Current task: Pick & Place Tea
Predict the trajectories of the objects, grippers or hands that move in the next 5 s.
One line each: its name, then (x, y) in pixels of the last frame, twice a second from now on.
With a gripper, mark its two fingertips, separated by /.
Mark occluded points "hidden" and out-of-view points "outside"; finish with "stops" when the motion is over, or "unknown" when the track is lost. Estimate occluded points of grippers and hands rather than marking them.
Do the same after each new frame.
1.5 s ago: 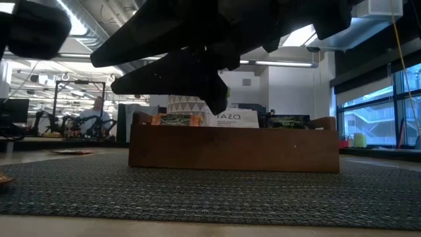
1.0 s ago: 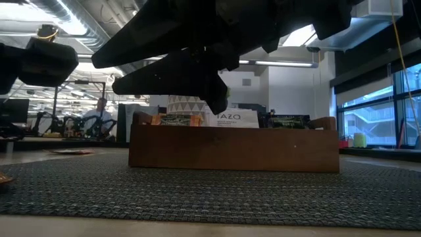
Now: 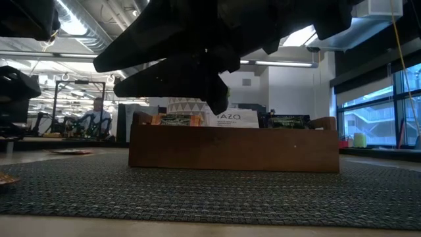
orange peach tea packet: (7, 180) (6, 179) (5, 179) (8, 178) (14, 178) (21, 180) (22, 182) (18, 170) (22, 156) (28, 142) (16, 118)
robot's left gripper: outside outside outside outside outside (18, 194)/outside (15, 197)/outside (5, 182)/outside outside outside outside
robot's right gripper: (100, 61)/(119, 85) (103, 68)/(122, 91) (77, 72)/(102, 99) (22, 158)/(69, 175) (26, 156)/(70, 177) (38, 156)/(74, 176) (69, 176)/(77, 179) (64, 164)/(65, 165) (72, 115)/(72, 115) (64, 93)/(64, 93) (51, 80)/(51, 80)

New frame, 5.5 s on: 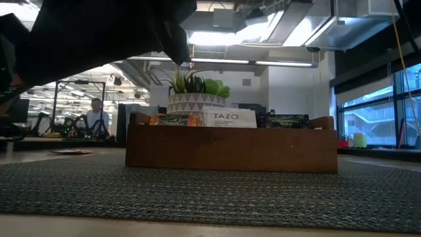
orange peach tea packet: (8, 100) (16, 124) (10, 116) (5, 106) (4, 84) (5, 59) hidden hidden hidden hidden (172, 97)
robot's left gripper: (18, 105)/outside (23, 65)/outside (9, 80)/outside outside outside outside outside outside outside outside outside
robot's right gripper: (39, 72)/(39, 72) (38, 69)/(38, 69) (18, 52)/(19, 52) (6, 41)/(6, 41) outside/(11, 44) (125, 1)/(144, 27) outside outside outside outside (188, 89)/(188, 89)

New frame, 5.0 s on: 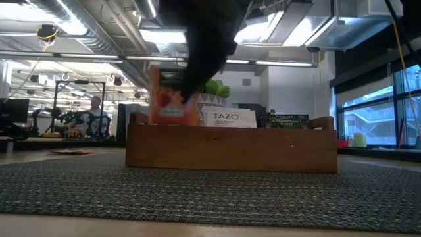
orange peach tea packet: (172, 97) (172, 113) (171, 129) (171, 133) (171, 134) (171, 134) (171, 134) (171, 134) (171, 134) hidden hidden
orange peach tea packet: (71, 152) (71, 152) (71, 152) (71, 152) (71, 152) (62, 152) (19, 154) hidden hidden hidden (1, 174)
robot's left gripper: outside outside outside (97, 81)/(94, 77) (85, 117)/(92, 120) (68, 155)/(76, 157) (12, 169)/(17, 169) outside outside outside outside
robot's right gripper: (188, 89)/(188, 89) (185, 118)/(185, 119) (180, 115)/(182, 117) (202, 44)/(206, 46) (217, 83)/(220, 84) (213, 79)/(214, 80) (210, 77)/(213, 79) (184, 54)/(190, 60) (91, 1)/(106, 24) (76, 4)/(90, 24) (75, 62)/(94, 83)

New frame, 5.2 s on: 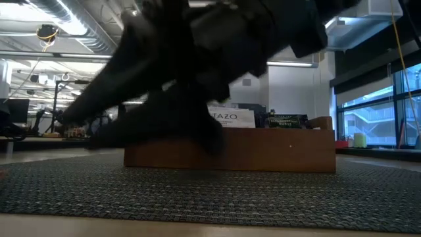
orange peach tea packet: (1, 174) (11, 153) (13, 132) (7, 121) (7, 123) (7, 126) (9, 127) (10, 128) (13, 128) (16, 132) (19, 147)
grey woven placemat: (212, 190) (222, 191) (229, 193) stops
robot's right gripper: (69, 105)/(90, 127) (61, 139)/(86, 162) (32, 113)/(69, 153) (22, 101)/(60, 146) (26, 96)/(60, 139) (34, 102)/(66, 141) (25, 95)/(59, 138) (24, 88)/(57, 131) (24, 89)/(51, 125) (34, 101)/(60, 132) (46, 116)/(63, 135)

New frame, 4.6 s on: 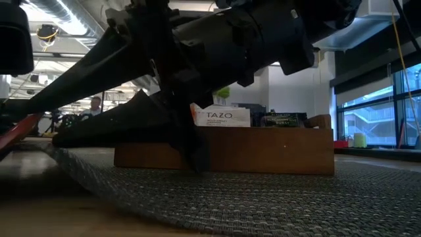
orange peach tea packet: (17, 133) (20, 150) (37, 122) (54, 94) (65, 68) (56, 55) (53, 52) (43, 22) hidden hidden hidden
grey woven placemat: (229, 195) (229, 195) (224, 194) (218, 194) (214, 194) stops
robot's left gripper: outside outside outside outside (84, 12)/outside (103, 31)/(87, 1) (95, 28)/(94, 26) (66, 5)/(65, 3) outside outside outside
robot's right gripper: (35, 102)/(61, 132) (52, 124)/(62, 134) (61, 102)/(62, 103) (130, 22)/(130, 22) (130, 35)/(130, 35) (116, 18)/(116, 19) (114, 15)/(114, 16) (165, 0)/(167, 14) outside outside outside

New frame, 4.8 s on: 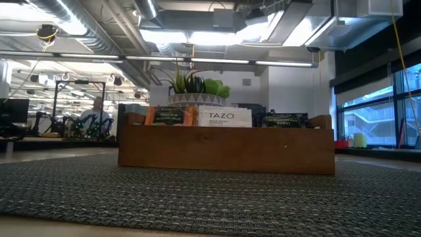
orange peach tea packet: hidden hidden hidden hidden hidden hidden (149, 5) (159, 38) (169, 70) (176, 100) (169, 120)
robot's right gripper: outside outside outside outside outside outside outside (188, 32)/(189, 32) (186, 71)/(186, 71) (191, 82)/(192, 82) (194, 84)/(196, 86)

